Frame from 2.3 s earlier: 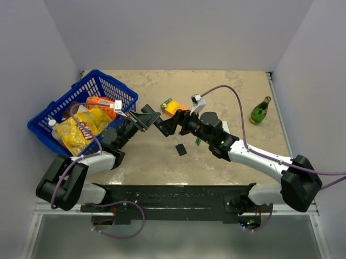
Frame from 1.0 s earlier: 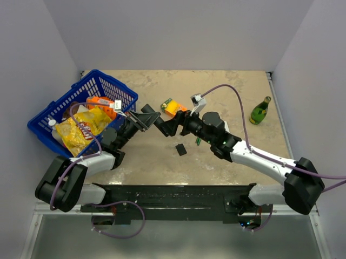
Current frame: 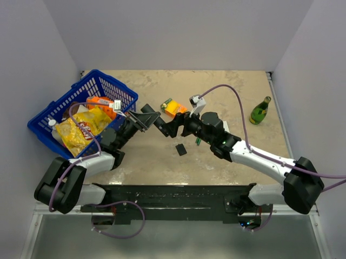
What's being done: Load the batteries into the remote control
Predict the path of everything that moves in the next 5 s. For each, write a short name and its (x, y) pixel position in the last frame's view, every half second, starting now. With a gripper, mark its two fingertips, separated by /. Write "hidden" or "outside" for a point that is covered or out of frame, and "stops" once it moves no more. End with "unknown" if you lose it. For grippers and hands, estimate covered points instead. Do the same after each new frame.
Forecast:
robot's right gripper: (163, 125)/(177, 120) (164, 124)/(179, 120) (169, 122)/(184, 118) (166, 123)/(180, 120) (171, 127)/(177, 122) (166, 127)/(168, 124) (160, 129)/(162, 127) (162, 126)/(164, 124) (162, 129)/(164, 127) stops

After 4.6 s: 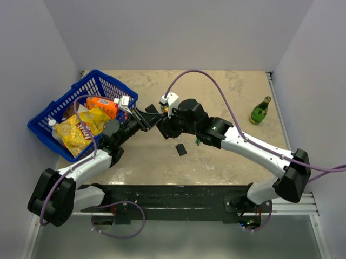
robot's right gripper: (161, 129)/(163, 127) (161, 128)/(162, 128) (162, 128)/(163, 128) (160, 129)/(160, 128) (160, 129)/(160, 129) (157, 131)/(160, 128) (159, 138)/(165, 131) (162, 133)/(174, 122) (167, 132)/(177, 122) (163, 135)/(169, 126) (163, 135)/(164, 132)

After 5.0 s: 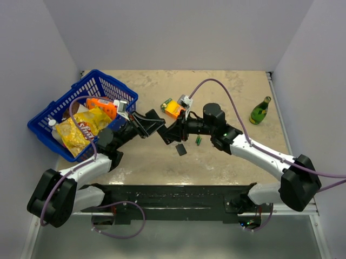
black remote control: (160, 127) (159, 127) (157, 127) (154, 131) (151, 136) stops
small black battery: hidden hidden (214, 143) (214, 143) (214, 143) hidden hidden hidden (171, 142) hidden hidden
robot's left gripper: (164, 120)/(165, 121) (164, 120)/(164, 121) (161, 120)/(162, 121) (157, 122)/(158, 123) (154, 129)/(155, 130) stops
robot's right gripper: (163, 135)/(164, 132) (162, 140)/(168, 130) (173, 131)/(184, 121) (199, 135)/(213, 133) (212, 141)/(221, 141) (213, 144)/(217, 144) (213, 144)/(215, 144) (202, 139)/(203, 139) (174, 144)/(174, 144) (167, 150)/(167, 149) (165, 149)/(165, 149)

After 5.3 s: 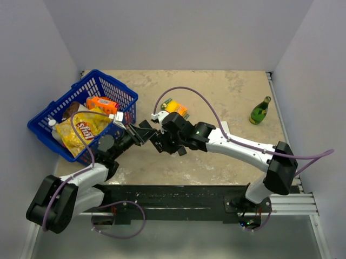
robot's right gripper: (164, 148)/(164, 148) (164, 147)/(164, 146) (164, 145)/(165, 144) (164, 144)/(165, 143) (165, 145)/(166, 144) (164, 145)/(166, 143) (164, 143)/(166, 142) stops

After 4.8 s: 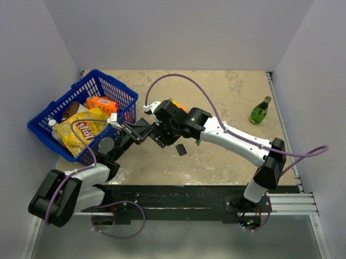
robot's right gripper: (164, 141)/(166, 139) (165, 142)/(167, 140) (164, 142)/(167, 139) (160, 141)/(169, 133) (170, 145)/(182, 135) (169, 147)/(180, 137) (167, 145)/(178, 135) (166, 145)/(176, 135) (168, 144)/(179, 134) (169, 143)/(178, 134) (171, 150)/(175, 136)

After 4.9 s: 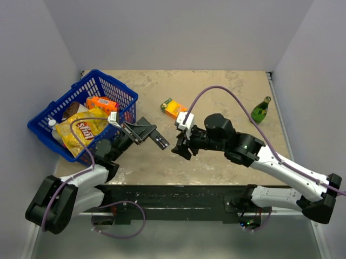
black remote control: (153, 134) (154, 135) (155, 135) (155, 136) (155, 136) (155, 136) (156, 135) (159, 135) stops
robot's left gripper: (156, 126)/(155, 125) (157, 127)/(157, 126) (158, 128)/(158, 127) (159, 128)/(159, 128) (159, 129)/(159, 128) (159, 129)/(159, 128) (162, 130)/(162, 129) (164, 128)/(164, 128) stops
robot's right gripper: (172, 150)/(177, 137) (171, 155)/(170, 141) (167, 155)/(165, 147) (167, 154)/(165, 148) (166, 154)/(164, 148) (163, 153)/(162, 149) (161, 151)/(160, 147) (162, 151)/(159, 141) (168, 141)/(171, 124) (166, 149)/(169, 140) (170, 146)/(172, 139)

